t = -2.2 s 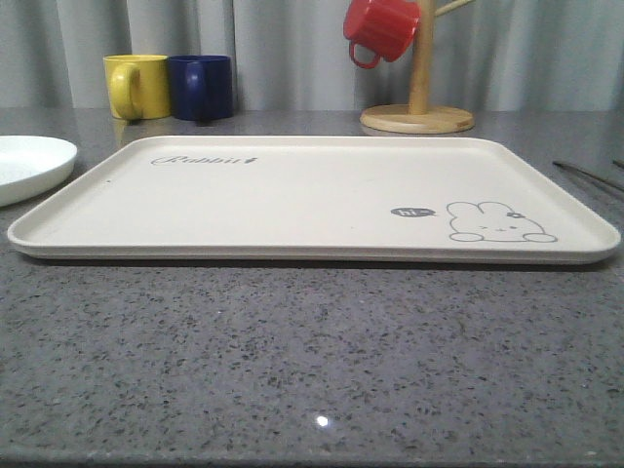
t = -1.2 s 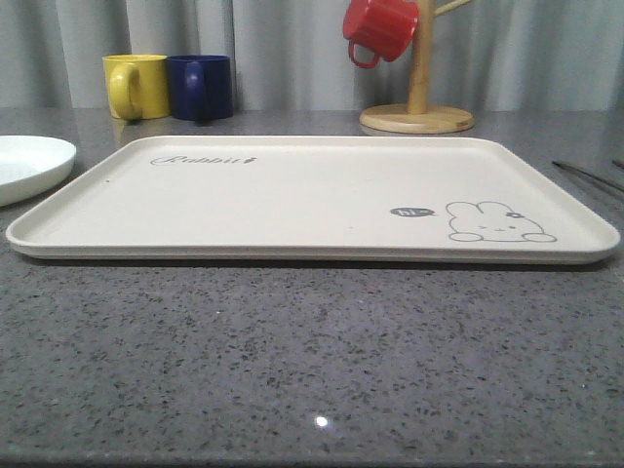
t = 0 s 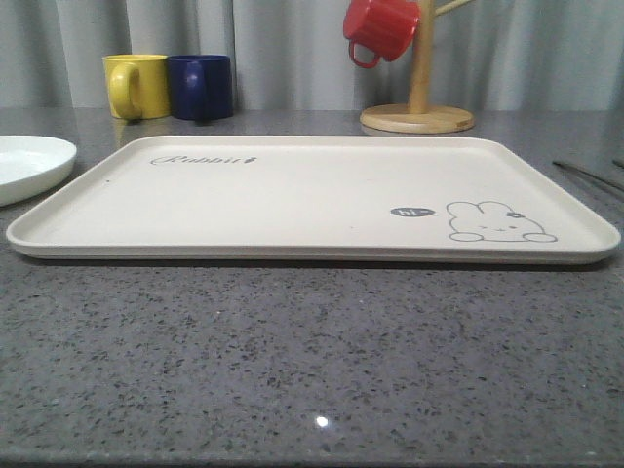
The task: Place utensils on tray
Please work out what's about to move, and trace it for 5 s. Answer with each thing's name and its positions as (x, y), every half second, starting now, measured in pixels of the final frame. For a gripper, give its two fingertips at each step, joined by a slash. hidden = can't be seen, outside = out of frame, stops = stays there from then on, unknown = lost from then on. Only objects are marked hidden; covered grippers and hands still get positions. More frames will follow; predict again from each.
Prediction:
white plate: (0, 172) (0, 172) (0, 172) (0, 172) (0, 104) (55, 49) (171, 94) (227, 161) (232, 183) stops
robot's left gripper: outside outside outside outside outside outside outside (100, 79)/(101, 79) (84, 97)/(118, 88) outside outside

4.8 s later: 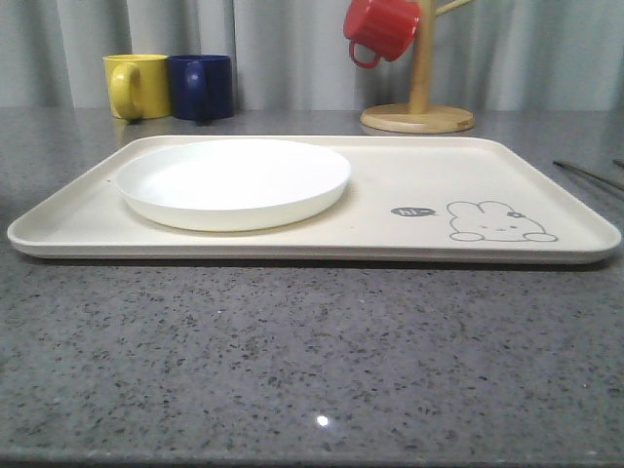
metal fork: (616, 191) (616, 191) (616, 191) (616, 191) (616, 191) (616, 191) (616, 191) (616, 191) (615, 191) (608, 190) (593, 143)
robot's right gripper: outside outside outside outside outside outside outside outside (601, 161)/outside (605, 178)/outside (609, 153)/(615, 153)

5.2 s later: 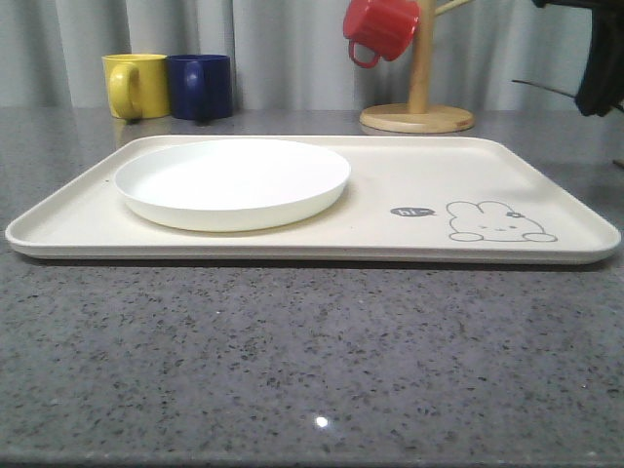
metal fork: (583, 103) (471, 132) (415, 173) (408, 188) (406, 194) stops
robot's right gripper: (584, 94)/(591, 95) (457, 102)/(463, 102) (398, 145)/(404, 146) (392, 166)/(397, 167) (380, 164)/(408, 167) (476, 78)/(511, 80) outside outside outside outside outside

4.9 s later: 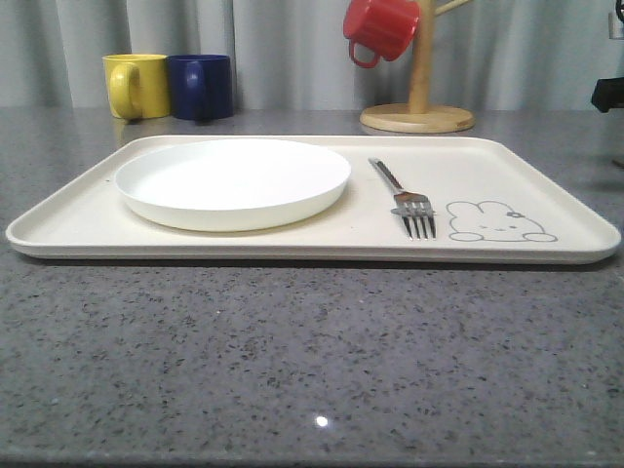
metal chopsticks: (622, 197) (622, 193) (542, 154) (477, 174) (465, 194) (461, 204) stops
robot's right gripper: outside outside (521, 100)/(533, 102) (439, 144)/(451, 147) (435, 146)/(453, 150) (440, 134)/(472, 139) outside outside outside outside outside

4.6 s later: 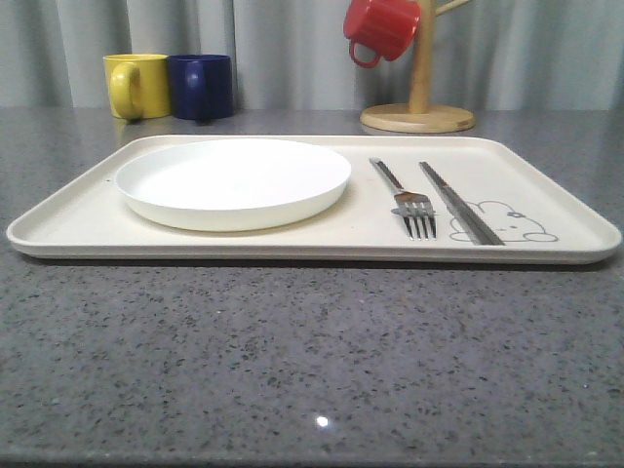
metal spoon: hidden hidden hidden (518, 175) (514, 184) (510, 193) stops
robot's right gripper: outside outside (600, 73)/(608, 74) (485, 141)/(492, 142) (478, 149)/(487, 150) (466, 144)/(498, 150) outside outside outside outside outside

